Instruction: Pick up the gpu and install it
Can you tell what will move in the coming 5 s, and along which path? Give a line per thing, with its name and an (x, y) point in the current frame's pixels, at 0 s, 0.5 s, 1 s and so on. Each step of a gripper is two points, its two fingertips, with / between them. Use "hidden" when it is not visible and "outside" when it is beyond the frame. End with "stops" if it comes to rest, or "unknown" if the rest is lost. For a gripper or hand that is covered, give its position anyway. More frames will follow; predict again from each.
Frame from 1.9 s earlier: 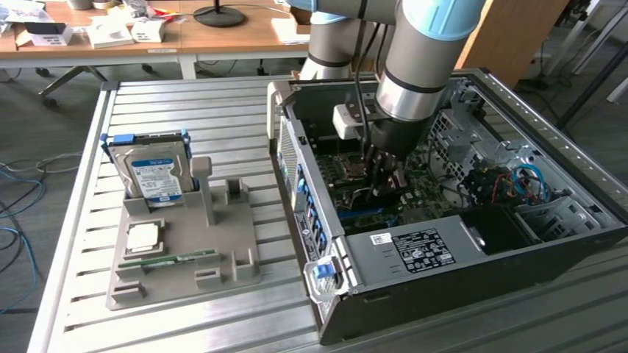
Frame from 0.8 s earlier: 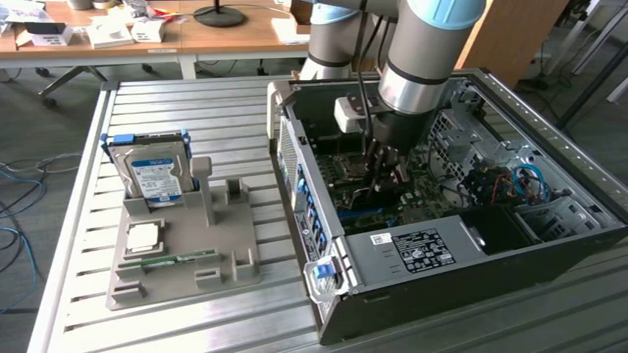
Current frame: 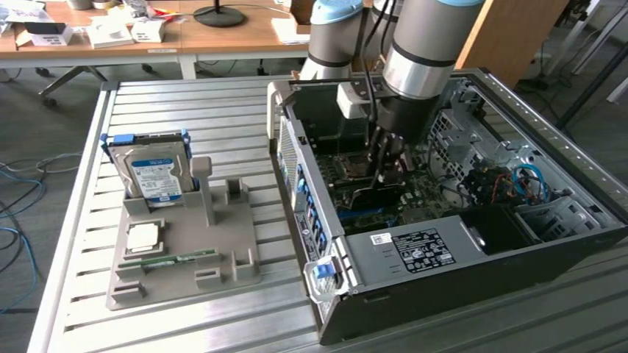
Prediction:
gripper: (369, 173)/(374, 184) (371, 168)/(376, 179) (372, 163)/(378, 174) (375, 156)/(380, 168) (377, 150)/(383, 161) (377, 149)/(383, 160) (377, 149)/(383, 160) (377, 149)/(383, 160) (379, 153)/(381, 157) stops

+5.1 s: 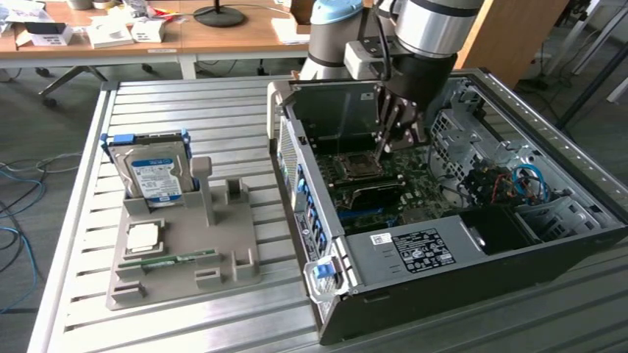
gripper: (379, 156)/(380, 156) (378, 160)/(378, 161) (376, 164)/(376, 165) (375, 169)/(375, 169) (373, 172)/(374, 173) (372, 176)/(372, 176) (371, 180)/(371, 180) (370, 182)/(370, 182) (367, 181)/(368, 181) stops

